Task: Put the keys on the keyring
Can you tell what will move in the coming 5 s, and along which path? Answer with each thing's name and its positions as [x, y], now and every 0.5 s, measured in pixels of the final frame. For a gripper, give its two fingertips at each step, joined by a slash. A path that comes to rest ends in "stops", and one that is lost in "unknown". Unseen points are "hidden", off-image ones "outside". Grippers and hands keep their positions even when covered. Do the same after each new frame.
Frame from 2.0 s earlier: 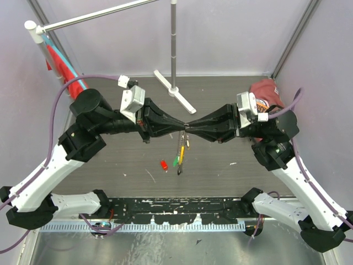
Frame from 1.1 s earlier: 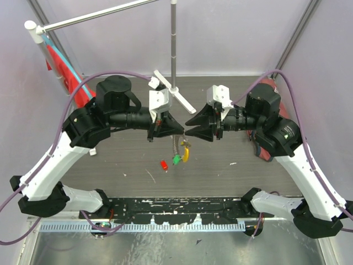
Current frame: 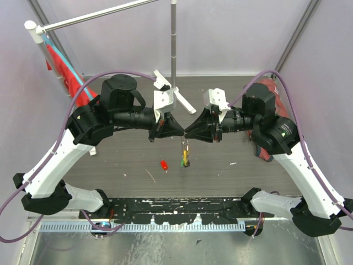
keyring with coil and green and yellow tagged keys: [185, 150] [185, 146] [186, 141] [186, 141] [185, 143] [184, 133] [184, 139] stops
robot's left gripper: [184, 132]/[184, 132] [183, 125]/[184, 136] [175, 120]/[177, 133] [174, 121]/[177, 135] [173, 117]/[175, 127] [180, 119]/[182, 128] [184, 119]/[185, 124] [185, 117]/[186, 123] [183, 119]/[184, 126] [186, 119]/[187, 125] [188, 122]/[188, 122]
robot's right gripper: [184, 135]/[184, 131] [185, 131]/[185, 131] [191, 127]/[191, 127] [190, 132]/[190, 132] [190, 127]/[190, 127] [186, 120]/[186, 120] stops

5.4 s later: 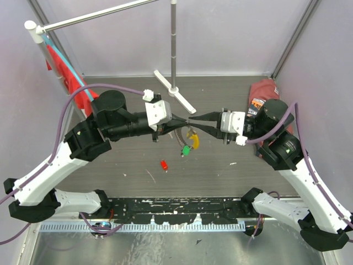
keyring with coil and green and yellow tagged keys: [187, 139] [186, 145] [184, 148] [169, 143] [149, 143] [142, 145] [139, 144] [138, 142] [139, 142] stops
key with red tag: [164, 165] [164, 165] [164, 165] [164, 165] [164, 165] [164, 165] [164, 165] [164, 165] [164, 166] [164, 167] [166, 154]
robot's left gripper: [187, 122]/[187, 122] [183, 127]/[183, 127] [183, 132]/[183, 132] [166, 128]/[166, 128] [145, 125]/[145, 125] [136, 127]/[136, 127] [133, 128]/[133, 128] [133, 128]/[133, 128] stops
robot's right gripper: [188, 123]/[188, 118] [196, 132]/[197, 123] [197, 131]/[200, 117] [197, 117]/[208, 110] [185, 141]/[194, 138] [168, 159]/[172, 154] [164, 160]/[166, 155] [163, 162]/[164, 157] [163, 163]/[163, 160] [164, 161]/[164, 161] [167, 149]/[167, 149]

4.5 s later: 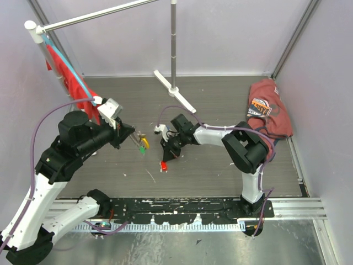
keyring with coil and green and yellow tagged keys: [140, 141] [142, 142] [143, 144] [146, 142] stops
key with red tag: [163, 167] [167, 153] [179, 144] [179, 160] stops
robot's left gripper: [134, 128]/[134, 128] [136, 128]/[136, 128] [139, 127]/[139, 127] [141, 127]/[141, 127] [143, 127]/[143, 127] stops
robot's right gripper: [164, 161]/[164, 161] [169, 147]/[169, 147] [182, 140]/[182, 140] [181, 156]/[181, 156] [180, 157]/[182, 155] [181, 156]/[184, 154] [182, 157]/[187, 155] [181, 155]/[185, 153] [180, 155]/[184, 154] [181, 155]/[183, 154] [180, 155]/[181, 155]

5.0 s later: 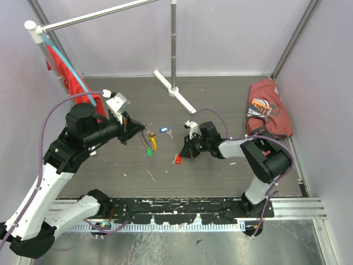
keyring with coil and green and yellow tagged keys: [148, 142] [149, 141] [150, 141] [150, 141] [149, 141] [149, 141] [149, 141] [149, 140] [150, 140] [151, 140] [168, 141]
key with red tag: [178, 159] [178, 157] [174, 156] [171, 160] [171, 163] [171, 162] [171, 162] [170, 161] [170, 154] [172, 145] [184, 134]
robot's left gripper: [144, 126]/[144, 126] [144, 126]/[144, 126] [146, 125]/[146, 125] [145, 126]/[145, 126] [144, 126]/[144, 126] [144, 126]/[144, 126] [144, 126]/[144, 126] [145, 125]/[145, 125] [144, 125]/[144, 125] [145, 125]/[145, 125] [164, 124]/[164, 124]
robot's right gripper: [180, 155]/[180, 155] [181, 152]/[181, 152] [180, 138]/[180, 138] [174, 158]/[174, 158] [172, 158]/[174, 155] [175, 161]/[178, 157] [174, 159]/[176, 157] [174, 159]/[175, 158] [176, 158]/[176, 158] [177, 141]/[177, 141] [186, 126]/[186, 126]

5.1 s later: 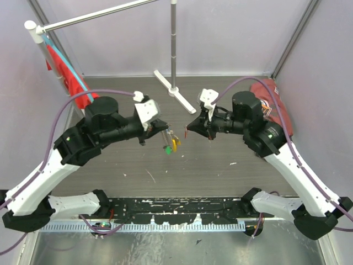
keyring with coil and green and yellow tagged keys: [170, 141] [179, 143] [185, 147] [180, 142] [182, 143] [183, 145] [185, 145] [182, 145] [182, 150] [186, 150] [186, 152]
key with red tag: [186, 132] [192, 137] [189, 137] [189, 138] [189, 137] [190, 138] [189, 136] [187, 136] [184, 140] [186, 142] [188, 143]
robot's left gripper: [168, 125]/[168, 125] [179, 128]/[179, 128] [182, 128]/[182, 128] [182, 128]/[182, 128] [184, 130]/[184, 130] [185, 130]/[185, 130] [186, 130]/[186, 130] [184, 130]/[184, 130] [181, 133]/[181, 133] [184, 133]/[184, 133] [186, 134]/[186, 134]
robot's right gripper: [187, 127]/[187, 127] [196, 130]/[196, 130] [192, 133]/[192, 133] [190, 132]/[190, 132] [190, 131]/[190, 131] [189, 131]/[189, 131] [190, 129]/[190, 129] [189, 129]/[189, 127] [195, 130]/[197, 119] [187, 135]/[187, 125] [188, 135]/[187, 129]

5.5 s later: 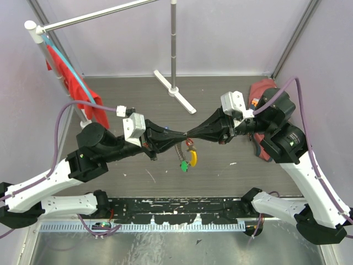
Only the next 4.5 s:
keyring with coil and green and yellow tagged keys: [186, 153] [184, 148] [185, 145] [186, 147] [186, 149] [187, 151] [187, 152] [185, 151] stops
robot's left gripper: [187, 136]/[187, 136] [180, 128]/[183, 137] [182, 132]/[185, 140] [183, 134]/[185, 141] [183, 130]/[185, 137] [186, 135]/[187, 138] [188, 137]/[188, 137] [185, 136]/[185, 136] stops
robot's right gripper: [187, 134]/[187, 134] [187, 131]/[187, 131] [188, 131]/[188, 131] [189, 133]/[189, 133] [189, 134]/[189, 134] [189, 135]/[189, 135] [189, 136]/[189, 136] [191, 134]/[191, 126] [188, 138]/[188, 130] [187, 140]/[186, 131]

